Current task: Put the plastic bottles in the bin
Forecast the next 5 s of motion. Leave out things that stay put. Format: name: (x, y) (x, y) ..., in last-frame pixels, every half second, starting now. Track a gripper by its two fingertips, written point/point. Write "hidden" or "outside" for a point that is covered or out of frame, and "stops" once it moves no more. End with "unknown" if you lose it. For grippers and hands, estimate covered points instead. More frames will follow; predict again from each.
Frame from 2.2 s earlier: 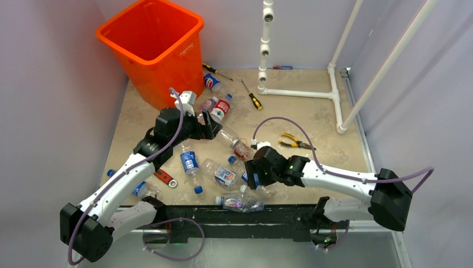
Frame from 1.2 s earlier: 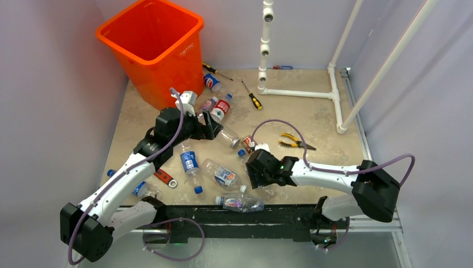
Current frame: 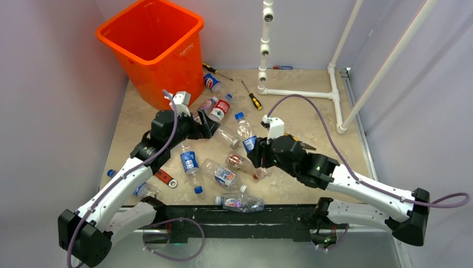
clear bottle with blue cap and blue label: (250, 143) (249, 137) (245, 137) (240, 141) (240, 145) (238, 143) (235, 138) (229, 127) (230, 125) (221, 104) (189, 44)
small clear bottle with red cap: (242, 164) (248, 160) (247, 159) (245, 159) (247, 158) (247, 157) (247, 156) (248, 154) (250, 156) stops
robot's left gripper: (201, 123)/(219, 123) (200, 119)/(217, 118) (211, 111)/(222, 114) (234, 115)/(238, 126) (235, 115)/(237, 122) (236, 117)/(238, 121) (232, 110)/(234, 115) (224, 95)/(229, 101) (232, 97)/(235, 103) (232, 94)/(235, 101) (177, 19)/(188, 22)
robot's right gripper: (249, 154)/(259, 150) (243, 144)/(253, 140) (239, 148)/(247, 142) (234, 152)/(241, 145) (236, 156)/(242, 148) (233, 159)/(242, 147) (237, 160)/(249, 144) (240, 155)/(253, 138) (224, 142)/(238, 124) (221, 142)/(236, 124) (253, 136)/(269, 119)

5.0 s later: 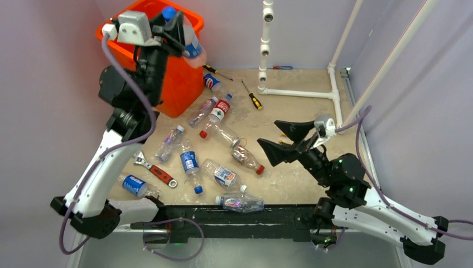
clear bottle with blue cap and blue label: (186, 40) hidden hidden hidden hidden hidden (174, 44) stops
robot's left gripper: (169, 8)/(181, 10) outside outside outside (154, 5)/(189, 2) (192, 80)/(217, 83) (200, 114)/(220, 118) (200, 119)/(220, 122) (228, 126)/(235, 127) (246, 137)/(251, 138) (247, 140)/(250, 141)
robot's right gripper: (257, 138)/(273, 121) (253, 151)/(270, 139) (252, 157)/(268, 147) (253, 156)/(270, 146) (254, 153)/(272, 144) (246, 162)/(264, 154) (244, 167)/(262, 163) (245, 165)/(265, 164) (248, 169)/(256, 168) (247, 171)/(252, 170) (248, 181)/(253, 181)

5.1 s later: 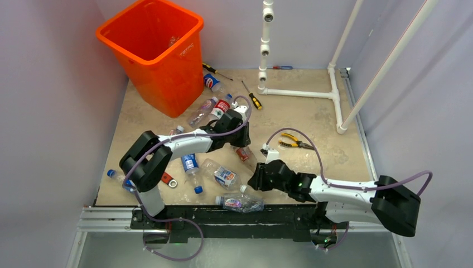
small clear bottle with red cap: (247, 158) (253, 157) (258, 157) (259, 154) (256, 151) (254, 146) (256, 145) (257, 144) (256, 145) (258, 145) (261, 132)
clear bottle with silver lid: (227, 135) (224, 136) (222, 137) (221, 138) stops
robot's left gripper: (247, 141)/(250, 142) (247, 151)/(249, 152) (244, 158)/(246, 158) (244, 153)/(246, 153) (239, 145)/(241, 145) (234, 133)/(239, 134) (229, 126)/(238, 129) (224, 132)/(232, 134) (222, 133)/(231, 136) (222, 134)/(231, 137) (219, 122)/(231, 126)
robot's right gripper: (248, 182)/(253, 181) (254, 172)/(262, 173) (256, 163)/(270, 167) (252, 158)/(270, 161) (254, 159)/(271, 161) (257, 157)/(264, 157) (252, 151)/(271, 150) (249, 132)/(269, 127) (245, 144)/(263, 137) (250, 152)/(263, 147) (252, 135)/(263, 128)

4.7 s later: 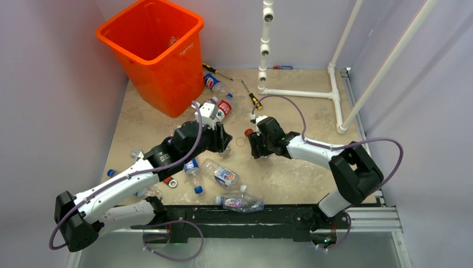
small clear bottle with red cap: (259, 144) (262, 124) (263, 131) (262, 131) (260, 131) hidden hidden hidden hidden hidden hidden
robot's left gripper: (222, 133)/(231, 136) (216, 105)/(238, 114) (252, 95)/(264, 114) (265, 110)/(271, 121) (266, 112)/(270, 119) (219, 49)/(231, 54) outside (138, 2)/outside outside (189, 38)/(216, 41) (202, 132)/(223, 134)
robot's right gripper: (253, 153)/(265, 148) (253, 135)/(262, 124) (254, 144)/(262, 131) (253, 143)/(260, 130) (252, 143)/(260, 130) (269, 142)/(283, 124) (260, 143)/(274, 129) (256, 151)/(270, 140) (254, 152)/(267, 142) (263, 145)/(276, 135) (240, 169)/(252, 157)

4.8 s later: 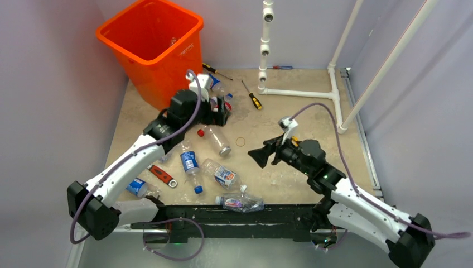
white-capped bottle with blue and orange label: (223, 175) (223, 175) (224, 175) (229, 170) (233, 168) (237, 169) (239, 170) (237, 171) stops
robot's left gripper: (208, 108)/(229, 112) (199, 141)/(219, 141) (200, 153)/(219, 151) (208, 162)/(222, 160) (218, 161)/(227, 160) (218, 148)/(231, 149) (231, 156)/(243, 159) (230, 161)/(243, 164) (228, 160)/(241, 163) (211, 145)/(227, 146) (197, 143)/(214, 142)
robot's right gripper: (249, 151)/(263, 142) (236, 182)/(248, 170) (232, 185)/(243, 175) (237, 179)/(247, 173) (244, 168)/(261, 163) (248, 173)/(256, 171) (250, 178)/(257, 178) (251, 162)/(260, 164) (242, 155)/(256, 156) (231, 163)/(249, 161) (226, 166)/(246, 165)

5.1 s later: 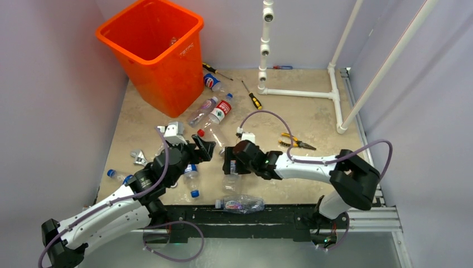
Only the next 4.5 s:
white-capped bottle with blue and orange label: (234, 171) (238, 171) (246, 155) (252, 149) (256, 145) (256, 144) (256, 144) (251, 135) hidden hidden
clear bottle with silver lid: (219, 141) (217, 141) (219, 141) (225, 138) stops
robot's left gripper: (197, 143)/(214, 142) (196, 143)/(213, 142) (195, 133)/(213, 133) (214, 91)/(238, 102) (245, 101)/(259, 117) (258, 111)/(266, 122) (262, 119)/(265, 123) (254, 112)/(258, 116) (212, 57)/(220, 61) outside
robot's right gripper: (224, 167)/(244, 166) (226, 171)/(243, 170) (235, 158)/(251, 155) (241, 152)/(253, 140) (245, 150)/(256, 136) (245, 149)/(257, 136) (246, 149)/(257, 136) (244, 149)/(261, 134) (246, 153)/(260, 137) (244, 158)/(258, 143)

